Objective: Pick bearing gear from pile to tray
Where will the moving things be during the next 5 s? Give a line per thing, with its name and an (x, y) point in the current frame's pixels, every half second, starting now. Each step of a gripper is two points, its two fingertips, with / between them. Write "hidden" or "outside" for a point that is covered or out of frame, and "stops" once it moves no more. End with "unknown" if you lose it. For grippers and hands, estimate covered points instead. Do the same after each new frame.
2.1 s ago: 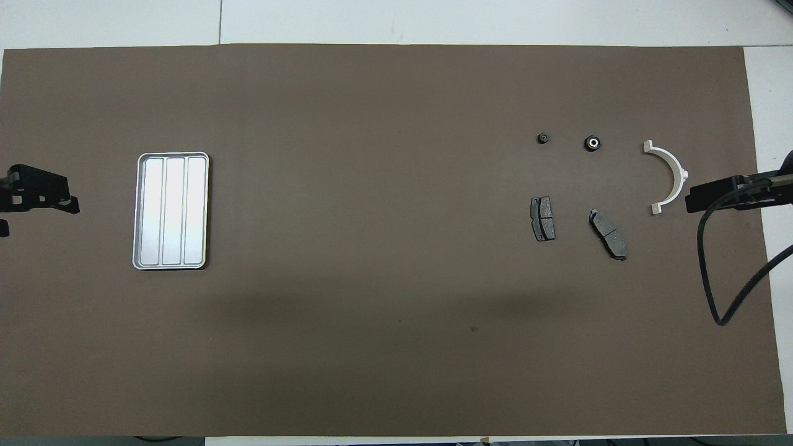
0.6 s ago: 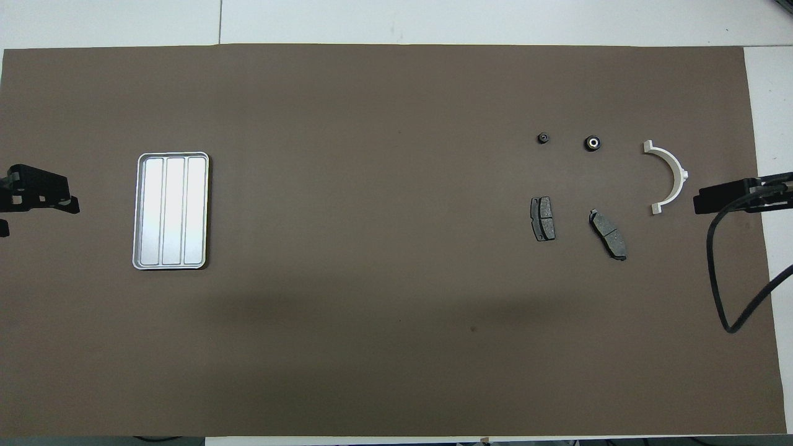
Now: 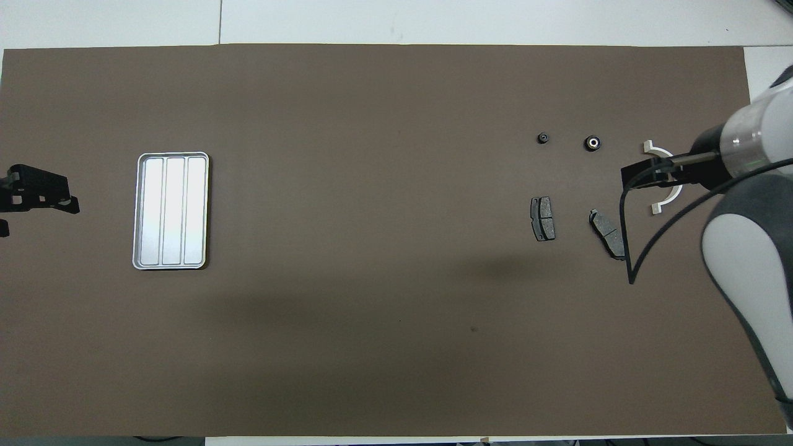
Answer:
robot's right gripper: (688, 176)/(625, 182) (611, 157)/(562, 162) (582, 155)/(538, 159) (573, 147)/(531, 151) (569, 144)/(530, 146) (563, 140)/(533, 142) (556, 140)/(538, 140) (553, 139)/(542, 139) (560, 141)/(549, 141) (564, 156)/(549, 157) (433, 217)/(418, 211)

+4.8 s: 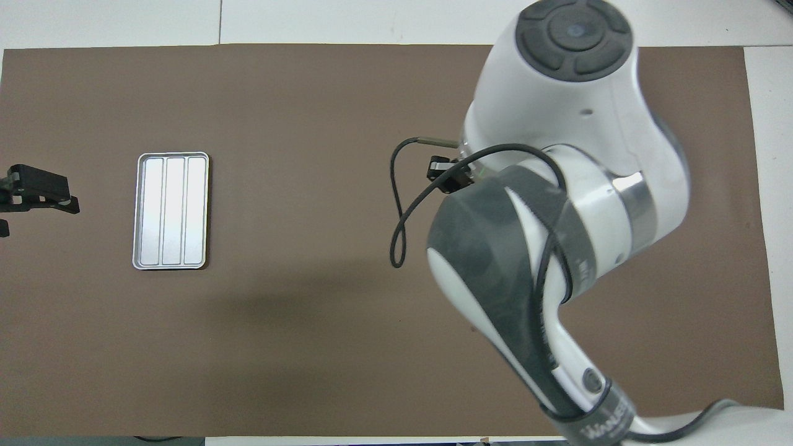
robot's left gripper: (69, 205)/(3, 228) (69, 205)/(3, 228) (69, 205)/(3, 228) (69, 205)/(3, 228) (69, 205)/(3, 228) (69, 205)/(3, 228) (76, 205)/(10, 226) (129, 195)/(65, 218) (247, 195)/(195, 217) (303, 195)/(261, 223) (351, 212)/(314, 235)
robot's right gripper: (476, 202)/(460, 199) (359, 242)/(346, 235) (342, 251)/(331, 244) (341, 245)/(332, 239) (349, 246)/(336, 237) (387, 228)/(348, 201) (512, 167)/(457, 160) (622, 135)/(570, 143) (644, 135)/(597, 146) (628, 135)/(586, 144) (622, 146)/(580, 152)

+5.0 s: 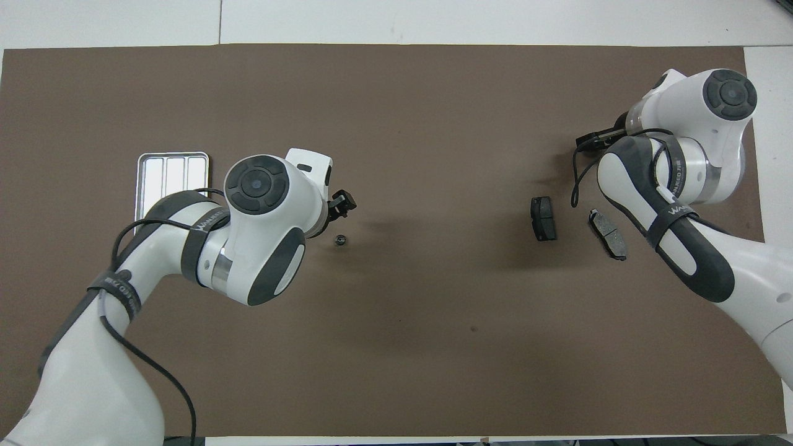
small black bearing gear: (341, 240) hidden hidden hidden (265, 232) (199, 233) (167, 241) (168, 247) stops
robot's left gripper: (350, 212)/(314, 235) (351, 216)/(320, 235) (355, 225)/(326, 243) (347, 229)/(331, 239) (325, 226)/(315, 231) (190, 224)/(178, 226) (170, 235)/(159, 236) (169, 240)/(158, 241) (172, 244)/(161, 245) (175, 244)/(163, 245) (148, 225)/(97, 229)
robot's right gripper: (622, 145)/(580, 152) (617, 146)/(576, 152) (616, 146)/(575, 152) (610, 146)/(579, 150) (602, 145)/(586, 147) (602, 145)/(586, 147) (618, 142)/(601, 146) (602, 159)/(580, 164) (461, 226)/(438, 219) (376, 248)/(359, 238) (356, 253)/(342, 244)

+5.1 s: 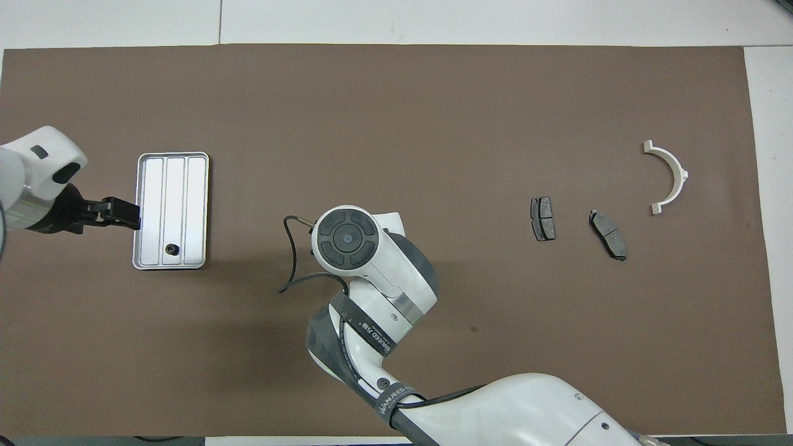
black bearing gear with silver centre: hidden hidden hidden (352, 239) (352, 239) (352, 239) hidden hidden hidden (227, 209) (164, 199)
robot's left gripper: (137, 223)/(83, 227) (98, 219)/(36, 225) (106, 207)/(45, 214) (103, 195)/(42, 204) (246, 182)/(196, 204) (359, 215)/(321, 237) (361, 222)/(327, 243) (359, 227)/(333, 243) (350, 229)/(336, 237) (228, 198)/(211, 205) (166, 189)/(149, 194)
robot's right gripper: (355, 253)/(341, 244) (358, 246)/(344, 237) (377, 235)/(345, 212) (451, 186)/(406, 163) (574, 141)/(522, 140) (666, 137)/(610, 144) (728, 183)/(659, 191) (759, 189)/(689, 193) (750, 187)/(680, 192) stops

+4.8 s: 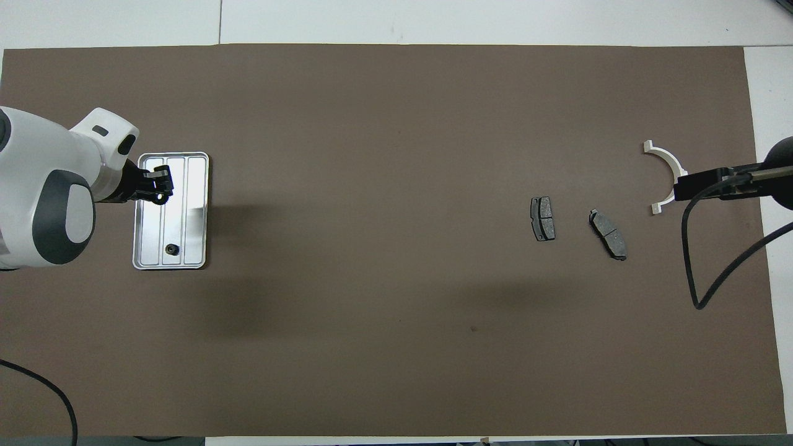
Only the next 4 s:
robot's left gripper: (166, 189)/(149, 194) (174, 192)/(159, 196) (177, 197)/(159, 202) (143, 181)/(93, 194) (102, 176)/(42, 192) (77, 193)/(11, 210) (68, 196)/(2, 211) (65, 200)/outside (63, 201)/outside

